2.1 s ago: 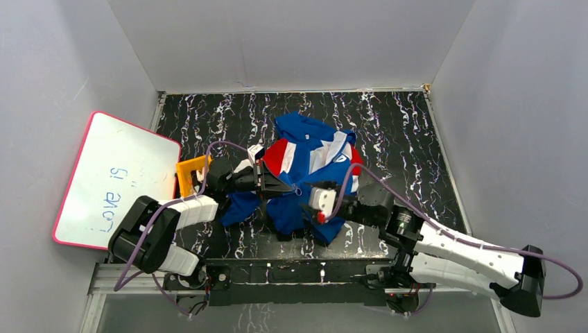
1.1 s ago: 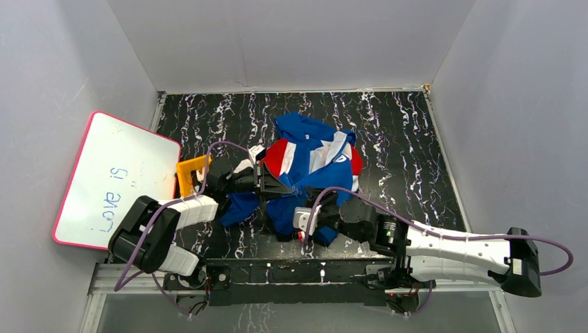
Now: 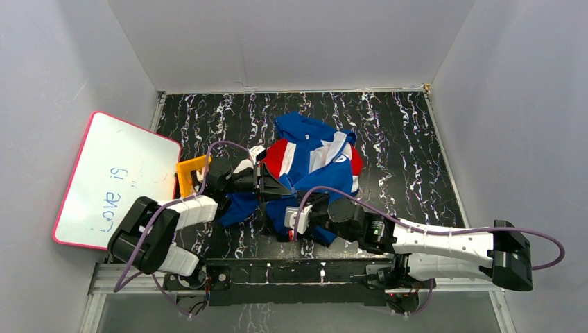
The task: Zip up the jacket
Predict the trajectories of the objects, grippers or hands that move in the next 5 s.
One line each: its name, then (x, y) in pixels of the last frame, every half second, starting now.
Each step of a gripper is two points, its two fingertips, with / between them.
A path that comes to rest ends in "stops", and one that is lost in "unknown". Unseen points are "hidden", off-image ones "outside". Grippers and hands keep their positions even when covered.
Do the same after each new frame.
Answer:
robot's left gripper: (291, 194)/(291, 194) (291, 196)/(291, 196) (290, 203)/(290, 203) (292, 211)/(292, 211) (295, 221)/(295, 221) (298, 224)/(298, 224) (301, 222)/(301, 222) (304, 218)/(304, 218) (305, 230)/(305, 230) (303, 236)/(303, 236) (295, 245)/(296, 246)
robot's right gripper: (296, 198)/(297, 192) (299, 193)/(299, 193) (298, 199)/(298, 199) (299, 208)/(299, 208) (302, 217)/(302, 217) (306, 212)/(306, 212) (308, 203)/(308, 203) (310, 195)/(310, 195) (312, 181)/(312, 181) (320, 172)/(320, 172) (323, 161)/(323, 161)

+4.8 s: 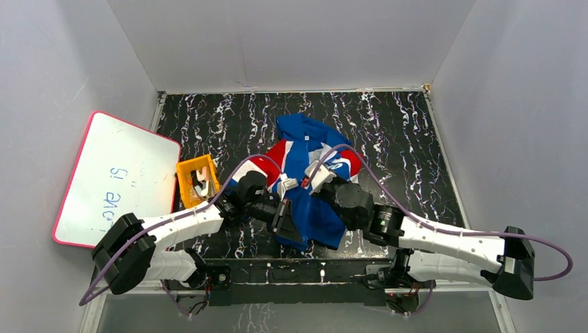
blue, red and white jacket: (303, 182) (303, 184) (303, 187) (303, 191) (304, 197) (304, 203) stops
robot's left gripper: (301, 241)/(301, 241) (293, 241)/(296, 243) (288, 208)/(299, 214) (301, 203)/(312, 208) (312, 203)/(316, 204) (314, 209)/(314, 209) (304, 225)/(304, 225) (299, 229)/(299, 229) stops
robot's right gripper: (321, 168)/(321, 168) (321, 163)/(321, 163) (313, 178)/(313, 178) (311, 188)/(311, 188) (313, 192)/(313, 192) (319, 184)/(319, 184) (321, 172)/(321, 172) (307, 198)/(314, 186) (304, 214)/(314, 202) (303, 211)/(311, 205) (299, 215)/(305, 210)

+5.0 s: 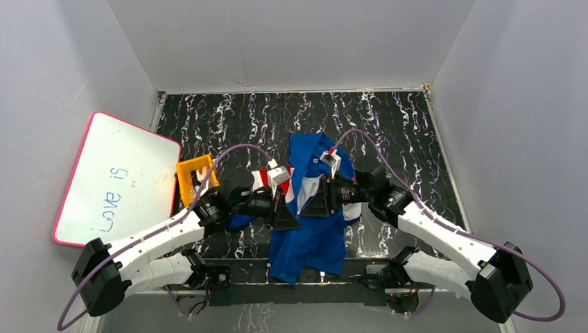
robot's left gripper: (300, 225)/(300, 225) (301, 225)/(301, 225) (301, 225)/(301, 225) (302, 225)/(302, 225) (303, 224)/(303, 224) (301, 225)/(301, 225) (291, 202)/(300, 210) (302, 193)/(313, 202) (313, 202)/(313, 202) (310, 210)/(310, 210) (310, 208)/(310, 208)
robot's right gripper: (301, 213)/(304, 210) (305, 210)/(306, 209) (306, 212)/(306, 211) (308, 204)/(308, 204) (315, 186)/(315, 186) (329, 159)/(329, 159) (321, 159)/(321, 159) (318, 167)/(318, 167) (319, 169)/(319, 169) (324, 166)/(324, 166) (327, 162)/(327, 162)

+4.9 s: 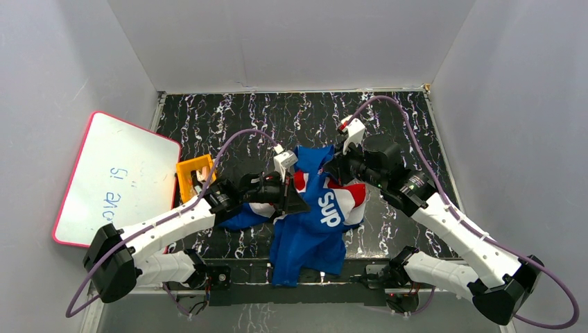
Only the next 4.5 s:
blue, red and white jacket: (303, 212) (304, 212) (305, 211) (315, 199) (321, 166) (312, 133) (309, 144) (307, 153) stops
small orange bin: (198, 178) (198, 178) (198, 178) (198, 178) (198, 178) (198, 178) (198, 178) (198, 178) (199, 185) (201, 191)
robot's left gripper: (310, 209)/(310, 209) (309, 208)/(309, 208) (307, 204)/(307, 204) (294, 205)/(303, 212) (263, 180)/(285, 194) (245, 178)/(269, 192) (246, 179)/(270, 191) (243, 176)/(269, 186) (240, 166)/(267, 173) (216, 166)/(243, 166)
robot's right gripper: (326, 164)/(326, 164) (327, 159)/(327, 159) (326, 149)/(326, 149) (340, 123)/(340, 123) (336, 86)/(336, 86) (315, 88)/(315, 88) (353, 135)/(355, 135) (343, 144)/(369, 145) (361, 146)/(389, 151) (381, 154)/(408, 166)

